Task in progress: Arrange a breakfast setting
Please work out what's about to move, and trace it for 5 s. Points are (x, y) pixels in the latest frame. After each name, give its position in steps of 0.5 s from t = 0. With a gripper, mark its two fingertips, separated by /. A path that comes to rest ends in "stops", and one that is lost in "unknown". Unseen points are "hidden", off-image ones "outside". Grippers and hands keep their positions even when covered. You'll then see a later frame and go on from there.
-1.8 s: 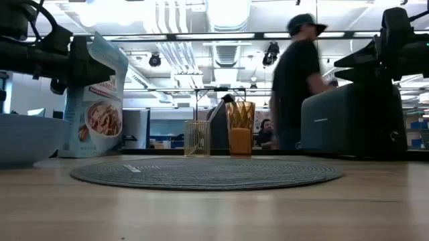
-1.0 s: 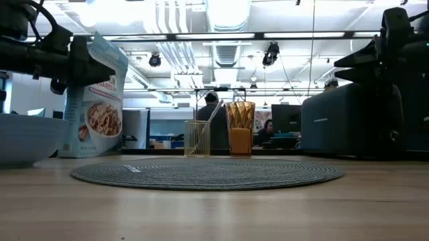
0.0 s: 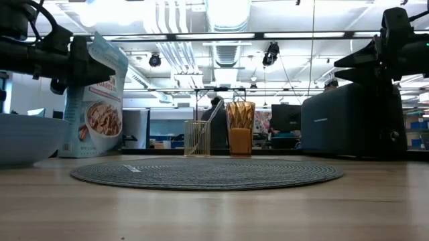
robot's left gripper: (109, 79)/(114, 75) (109, 79)/(114, 75) (109, 79)/(114, 75) (109, 80)/(114, 75) (109, 79)/(114, 75) (109, 79)/(114, 75) (109, 79)/(114, 75) (109, 80)/(114, 75) (108, 79)/(113, 74) (108, 85)/(113, 78) (114, 87)/(117, 78)

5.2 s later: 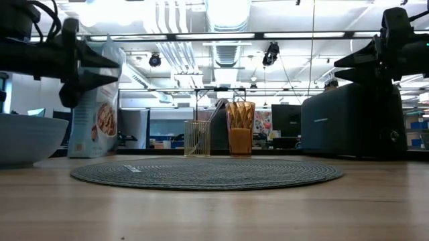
blue bowl: (20, 139) (20, 139) (20, 139) (20, 139) (20, 139) (20, 139) (20, 139) (20, 139) (20, 139) (40, 133) (90, 133)
robot's left gripper: (118, 79)/(120, 68) (121, 51)/(118, 37) (124, 42)/(120, 26) (151, 33)/(149, 18) (152, 61)/(155, 48) (108, 76)/(115, 63) (52, 93)/(61, 82) (37, 117)/(46, 114) (39, 137)/(44, 138) (57, 126)/(57, 126) (128, 100)/(128, 100)

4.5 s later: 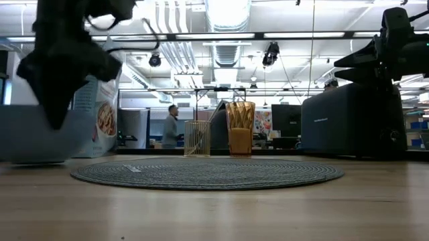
blue bowl: (40, 133) (90, 133) (140, 133) (170, 134) (170, 135) stops
robot's left gripper: (57, 126)/(57, 126) (128, 100)/(128, 100) (166, 115)/(166, 115) (178, 129)/(178, 129) (183, 128)/(187, 127) (158, 65)/(166, 57) (20, 58)/(42, 47) outside outside outside outside

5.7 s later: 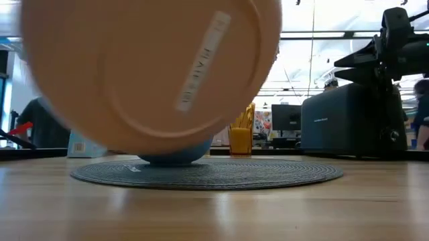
pink plate: (151, 54) (224, 80) (269, 111) (272, 133) (272, 148) (271, 155) stops
robot's left gripper: outside (270, 4)/(270, 4) (276, 93)/(276, 93) (274, 127)/(274, 127) (271, 141)/(273, 142) (273, 108)/(281, 108) (235, 84)/(238, 88) (227, 73)/(229, 79) (205, 72)/(211, 76) (233, 78)/(240, 77) (234, 76)/(236, 79)

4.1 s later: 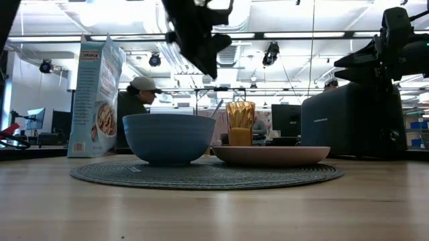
amber drinking glass: (241, 129) (241, 129) (241, 129) (241, 129) (241, 129) (237, 129) (242, 126) (243, 123) (226, 120) (208, 116) (207, 117)
robot's left gripper: (208, 75)/(216, 78) (233, 78)/(238, 81) (235, 83)/(236, 85) (244, 98)/(245, 101) (241, 108)/(242, 110) (241, 110)/(241, 111) (242, 108)/(242, 108) (246, 103)/(246, 103) (231, 97)/(231, 97) (210, 84)/(210, 84) (210, 89)/(210, 89)

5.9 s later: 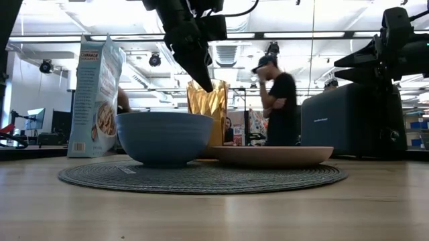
robot's left gripper: (209, 92)/(209, 92) (209, 93)/(209, 93) (210, 93)/(209, 92) (211, 82)/(210, 81) (209, 68)/(209, 66) (192, 49)/(191, 46) (176, 55)/(175, 52) (169, 60)/(168, 55) (155, 77)/(156, 73) (131, 71)/(135, 69) (115, 75)/(122, 71)

